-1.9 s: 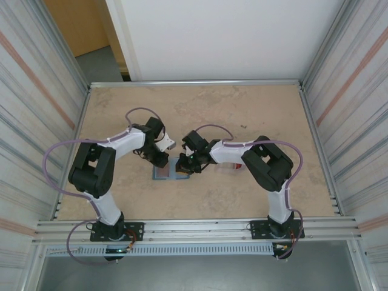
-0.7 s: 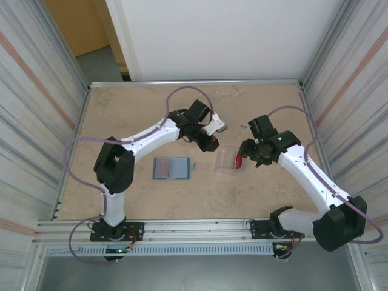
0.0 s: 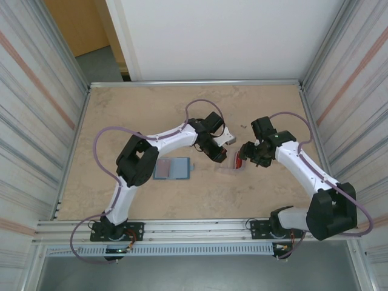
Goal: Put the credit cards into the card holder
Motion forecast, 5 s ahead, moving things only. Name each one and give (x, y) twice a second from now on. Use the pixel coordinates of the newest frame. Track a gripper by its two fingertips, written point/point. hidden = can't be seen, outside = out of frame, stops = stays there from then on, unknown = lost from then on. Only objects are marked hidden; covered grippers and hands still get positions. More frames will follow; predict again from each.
red credit card: (238, 160) (238, 160) (239, 160) (239, 160) (240, 161) (240, 161) (238, 159) (228, 151) (217, 145) (199, 151) (185, 156)
robot's left gripper: (224, 161)/(224, 161) (223, 161)/(223, 161) (223, 161)/(223, 161) (223, 161)/(223, 161) (223, 161)/(223, 161) (223, 161)/(223, 161) (223, 161)/(223, 161) (212, 143)/(214, 146) (184, 138)/(189, 144) (160, 146)/(165, 153) (156, 157)/(156, 158)
robot's right gripper: (243, 156)/(256, 161) (240, 157)/(253, 161) (241, 159)/(252, 162) (242, 160)/(248, 162) (243, 160)/(246, 161) (244, 159)/(245, 160) (243, 158)/(243, 158) (236, 151)/(236, 151) (220, 145)/(220, 145) (203, 151)/(203, 151) (188, 157)/(188, 157)

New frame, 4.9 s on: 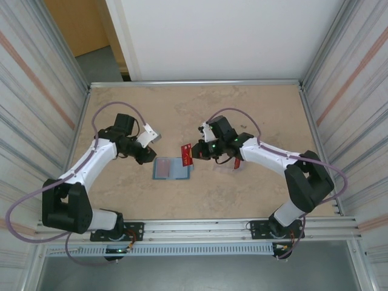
red credit card: (187, 155) (179, 162) (175, 164) (176, 166) (176, 168) stops
robot's left gripper: (155, 155)/(156, 156) (158, 165)/(158, 165) stops
robot's right gripper: (190, 155)/(190, 155) (184, 162)/(184, 162) (179, 163)/(179, 163) (179, 165)/(179, 165) (180, 167)/(180, 167) stops

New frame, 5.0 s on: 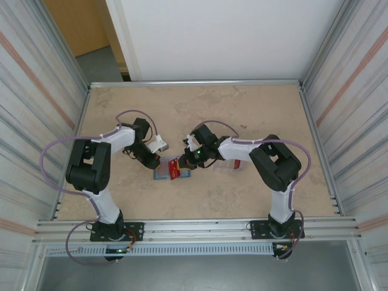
blue card holder: (172, 168) (172, 168) (172, 168) (172, 168) (172, 168) (171, 169) (171, 169) (171, 170) (176, 170) (178, 170) (179, 171)

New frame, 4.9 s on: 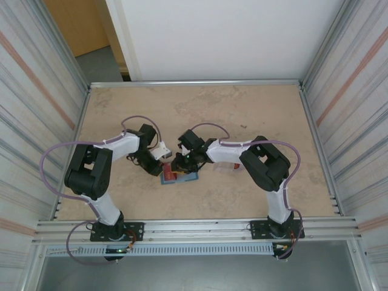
blue card holder: (179, 171) (179, 171) (179, 171) (179, 171) (179, 171) (179, 171) (182, 170) (186, 169) (189, 169) (191, 169) (192, 169)
red credit card: (170, 172) (170, 171) (170, 171) (170, 171) (170, 171) (170, 171) (180, 169) (185, 168) (188, 168) (191, 168) (193, 169)
robot's left gripper: (160, 174)/(160, 174) (153, 162)/(159, 166) (151, 166)/(162, 165) (156, 171)/(166, 168) (159, 173)/(169, 168) (162, 172)/(170, 167) (168, 168)/(174, 164) (176, 168)/(181, 163) (182, 168)/(186, 163) (185, 169)/(189, 165) (186, 170)/(191, 165)
robot's right gripper: (173, 171)/(176, 171) (179, 165)/(184, 166) (190, 164)/(193, 164) (184, 166)/(185, 166) (192, 169)/(194, 169) (193, 169)/(194, 169) (193, 169)/(193, 169) (194, 168)/(194, 168) (196, 169)/(196, 169) (199, 167)/(199, 167) (198, 166)/(198, 166)

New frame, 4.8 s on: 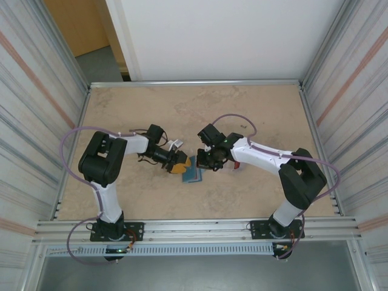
blue card holder: (192, 169) (192, 170) (192, 170) (192, 170) (192, 171) (192, 171) (192, 170) (192, 169) (189, 160) (175, 142) (175, 141)
robot's left gripper: (186, 170)/(190, 165) (187, 170)/(191, 166) (187, 170)/(191, 166) (183, 168)/(188, 165) (184, 174)/(189, 171) (182, 175)/(188, 172) (185, 173)/(188, 172) (187, 172)/(188, 172) (185, 163)/(185, 163) (169, 148)/(170, 149) (169, 149)/(169, 149)
robot's right gripper: (200, 166)/(200, 166) (195, 167)/(195, 167) (196, 170)/(196, 170) (198, 171)/(198, 171) (198, 171)/(199, 171) (199, 171)/(199, 171) (199, 171)/(199, 171) (199, 171)/(199, 171) (199, 158)/(200, 158) (190, 147)/(201, 148) (181, 150)/(187, 149)

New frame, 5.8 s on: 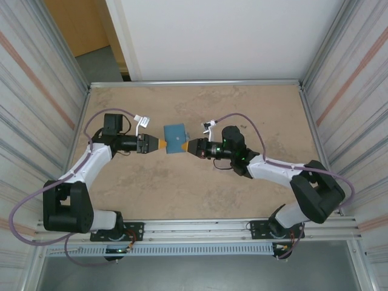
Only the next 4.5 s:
blue card holder: (175, 138) (173, 135) (170, 132) (173, 146) (175, 161) (176, 167) stops
robot's left gripper: (165, 144)/(166, 145) (166, 139)/(166, 139) (166, 141)/(166, 140) (171, 165)/(172, 165) (170, 173)/(172, 173) stops
robot's right gripper: (183, 146)/(183, 146) (177, 139)/(177, 139) (176, 141)/(177, 143) (195, 148)/(199, 150) (199, 166)/(202, 167) (192, 173)/(193, 173) (183, 169)/(183, 169) (180, 168)/(180, 168) stops

